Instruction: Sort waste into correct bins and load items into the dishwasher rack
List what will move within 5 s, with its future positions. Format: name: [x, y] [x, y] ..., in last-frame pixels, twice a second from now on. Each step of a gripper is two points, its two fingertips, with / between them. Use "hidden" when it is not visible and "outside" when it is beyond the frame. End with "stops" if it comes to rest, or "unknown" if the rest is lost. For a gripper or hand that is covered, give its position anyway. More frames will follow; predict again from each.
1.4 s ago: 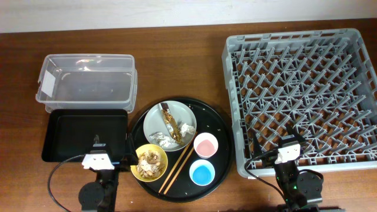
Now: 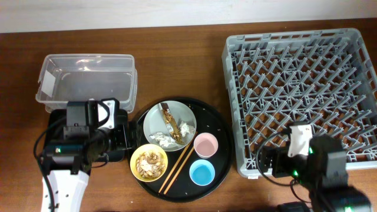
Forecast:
gold wrapper: [171, 123] [171, 123] [171, 123] [159, 97] [94, 88] [88, 88] [88, 88] [88, 88] [88, 88] [88, 88] hidden
long crumpled tissue: [163, 140] [163, 140] [163, 140] [164, 140] [164, 140] [164, 140] [147, 123] [130, 106] [117, 94] stops
small crumpled tissue: [186, 129] [186, 129] [186, 129] [186, 129] [186, 129] [186, 129] [186, 129] [186, 129] [186, 129] hidden [101, 100]
robot's left gripper: [111, 135]/[141, 131] [129, 109]/[156, 109] [161, 114]/[176, 114] [158, 88]/[158, 88] [80, 77]/[95, 70] [155, 125]/[170, 128] [159, 125]/[159, 125] [112, 77]/[129, 75] [182, 126]/[192, 129] [125, 77]/[126, 77] [126, 105]/[144, 105]
robot's right gripper: [255, 147]/[284, 144] [268, 136]/[300, 138] [270, 136]/[304, 138] stops

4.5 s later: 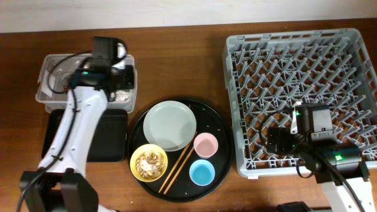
yellow bowl: [149, 163] [149, 163] [149, 163] [149, 163] [147, 161] [118, 126] [106, 116] [104, 110] [104, 110] [116, 111] [148, 115]
food scraps: [150, 164] [150, 164] [150, 164] [150, 164] [147, 163] [117, 132] [104, 138] stops
robot's left gripper: [125, 77]/[126, 77] [126, 105]/[144, 105] [153, 146]/[171, 148] [166, 165]/[176, 168] [165, 165]/[165, 165] [128, 120]/[128, 120] [104, 107]/[104, 107] [101, 104]/[101, 104] [102, 105]/[102, 105] [100, 104]/[100, 104] [169, 119]/[169, 119]

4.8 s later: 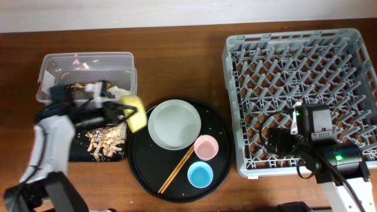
yellow bowl: [134, 113] [167, 117] stops
pink cup: [206, 147] [206, 147] [206, 145] [208, 136] [212, 111] [218, 101] [220, 103] [228, 108] [265, 116] [288, 128] [287, 128]
robot's left gripper: [135, 109]/[135, 109] [178, 122]/[179, 122] [186, 125]/[198, 131] [200, 140]/[200, 140] [196, 88]/[196, 88] [212, 101]/[212, 101] [214, 103]/[214, 103] [202, 107]/[208, 106] [131, 106]/[143, 103] [129, 108]/[143, 104] [170, 142]/[185, 145]
robot's right gripper: [271, 137]/[304, 139] [271, 137]/[304, 139] [271, 137]/[304, 139] [271, 137]/[304, 139] [237, 122]/[258, 121] [227, 114]/[227, 102] [227, 112]/[226, 104] [226, 111]/[230, 107] [286, 118]/[302, 121] [278, 116]/[306, 124] [281, 121]/[312, 129]

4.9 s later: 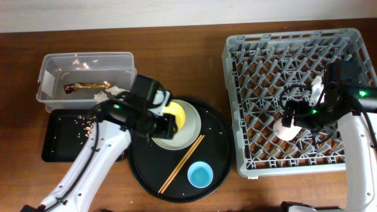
blue cup: [200, 174] [197, 174] [192, 115] [196, 102] [196, 108] [212, 102] [272, 89] [289, 84] [279, 91] stops
robot's left gripper: [160, 128]/[176, 129] [185, 173]/[190, 175] [179, 120]/[179, 120] [187, 103]/[187, 103] [188, 107]/[188, 107] [188, 108]/[188, 108] [152, 111]/[158, 111] [136, 115]/[144, 115] [135, 117]/[144, 116] [97, 143]/[114, 135] [93, 146]/[111, 136]
robot's right gripper: [283, 121]/[315, 129] [280, 122]/[311, 130] [271, 109]/[299, 116] [202, 120]/[212, 105] [201, 117]/[209, 102] [197, 119]/[201, 108] [272, 91]/[289, 92] [282, 85]/[297, 88] [274, 89]/[302, 96] [183, 109]/[203, 102] [177, 128]/[186, 127]

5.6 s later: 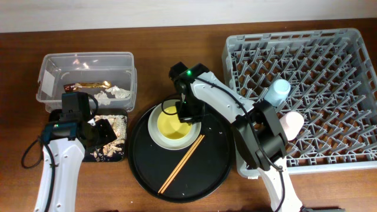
yellow bowl: [174, 122] [229, 45] [293, 47] [302, 46] [302, 46] [294, 52] [276, 62] [272, 65] stops
wooden chopstick: [183, 164] [183, 164] [183, 164] [183, 164] [183, 164] [183, 164] [183, 164] [183, 164] [183, 164] [184, 165] [191, 168]
robot's right gripper: [190, 123]/[190, 123] [261, 42]/[261, 42] [316, 47]/[316, 47] [311, 53]/[311, 53] [310, 49]/[310, 49] [302, 55]/[302, 55] [288, 57]/[322, 63] [230, 109]/[264, 112] [182, 158]/[208, 160] [187, 163]/[212, 166] [192, 163]/[208, 165]

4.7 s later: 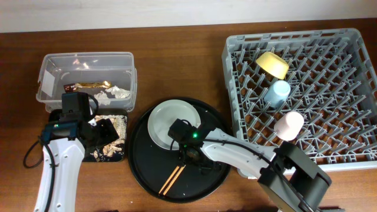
wooden chopstick: [180, 164] [179, 163] [188, 167] [188, 167] [188, 167] [200, 153] [215, 136] [230, 122] [243, 117] [246, 122] [246, 122]
wooden chopstick: [184, 165] [196, 170] [212, 148] [237, 120] hidden hidden hidden hidden [245, 119] stops
grey plate: [174, 124] [173, 125] [163, 137] [163, 137] [163, 137] [163, 138] [162, 138] [162, 139] [162, 139] [162, 139] [163, 144]
robot's right gripper: [187, 163]/[212, 166] [200, 162]/[205, 163] [211, 135]/[211, 135] [243, 99]/[253, 98] [212, 110]/[226, 106] [184, 166]/[199, 160] [198, 166]/[198, 166] [240, 111]/[240, 111] [244, 113]/[251, 112] [193, 125]/[208, 122] [189, 141]/[189, 141]

